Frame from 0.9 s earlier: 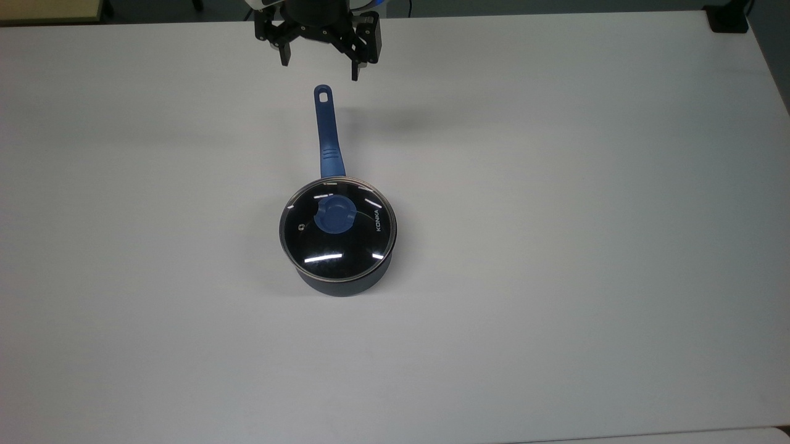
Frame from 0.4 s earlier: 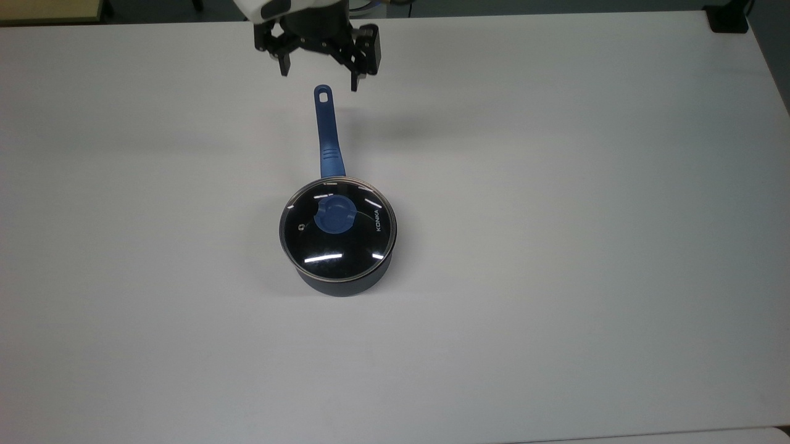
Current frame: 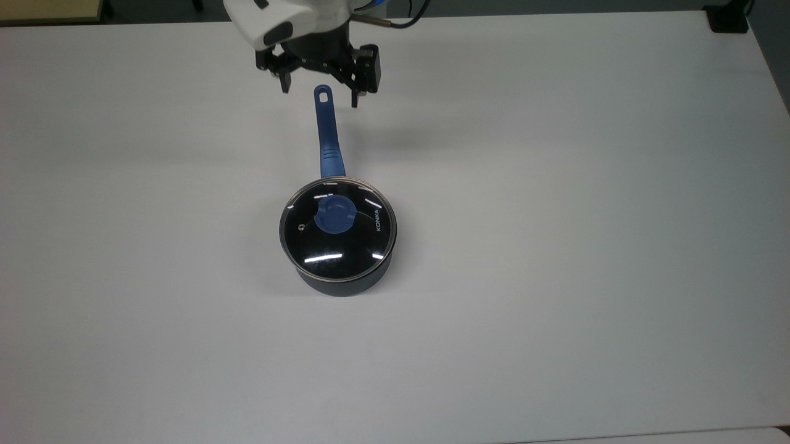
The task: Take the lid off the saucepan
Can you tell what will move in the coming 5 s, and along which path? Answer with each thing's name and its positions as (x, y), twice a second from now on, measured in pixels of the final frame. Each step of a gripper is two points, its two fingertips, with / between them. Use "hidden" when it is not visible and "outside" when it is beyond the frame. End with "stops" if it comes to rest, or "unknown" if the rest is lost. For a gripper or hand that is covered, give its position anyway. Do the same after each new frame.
glass lid with blue knob: (338, 228) (338, 228) (338, 228) (338, 228) (338, 228) (337, 228) (331, 229) (292, 217) (220, 196) (194, 183) (217, 162)
gripper: (290, 87)/(353, 100) (304, 149)/(366, 160) (309, 185)/(371, 194) (305, 206)/(362, 216) (307, 214)/(361, 223) (317, 223)/(355, 229) (311, 222)/(350, 228) (278, 206)/(318, 212) (173, 187)/(211, 192) (174, 181)/(209, 184) (197, 158)/(231, 160)

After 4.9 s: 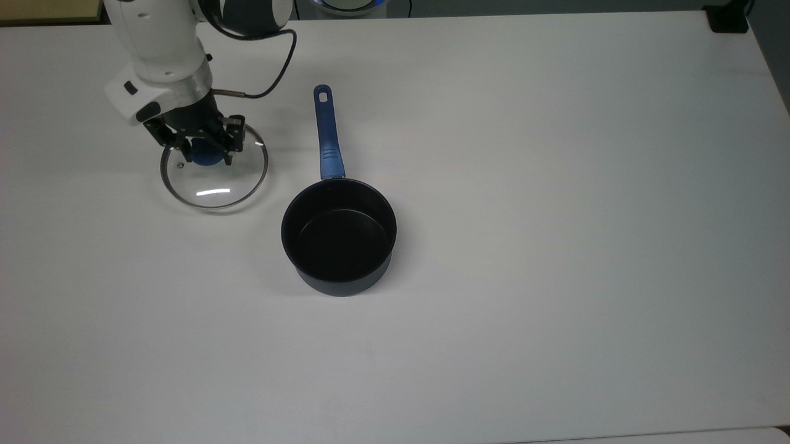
glass lid with blue knob: (214, 164) (247, 147) (277, 142) (288, 144) (281, 143) (273, 143) stops
gripper: (195, 160)/(230, 162) (233, 139)/(266, 139) (266, 140)/(298, 137) (274, 140)/(306, 137) (260, 139)/(292, 135) (253, 140)/(294, 135) (223, 116)/(278, 110) (197, 83)/(260, 81) (252, 58)/(317, 60) (264, 39)/(331, 42) (260, 38)/(326, 42)

